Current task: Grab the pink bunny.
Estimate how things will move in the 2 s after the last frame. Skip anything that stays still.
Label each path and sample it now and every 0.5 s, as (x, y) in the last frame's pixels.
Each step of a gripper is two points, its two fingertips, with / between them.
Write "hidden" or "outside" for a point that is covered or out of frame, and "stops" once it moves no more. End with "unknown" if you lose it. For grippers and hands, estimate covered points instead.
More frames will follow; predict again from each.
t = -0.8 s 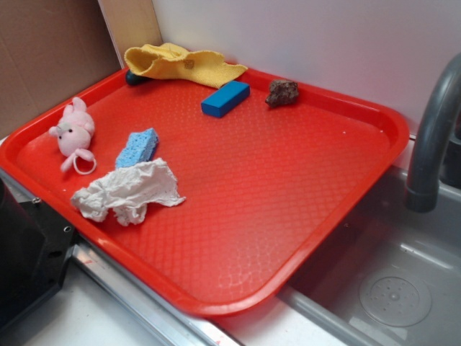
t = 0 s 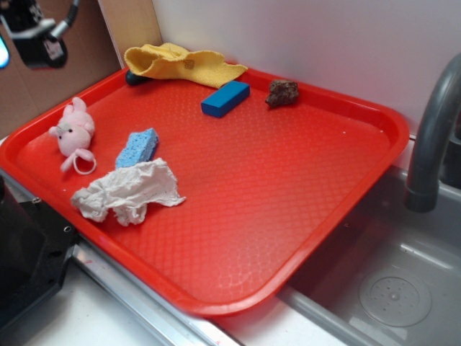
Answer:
pink plush bunny: (75, 134) (77, 132) (79, 130) (71, 77) (62, 24)
robot's right gripper: (7, 63)/(53, 64) (36, 124)/(78, 118) (79, 138)/(114, 137) (83, 96)/(113, 97) outside

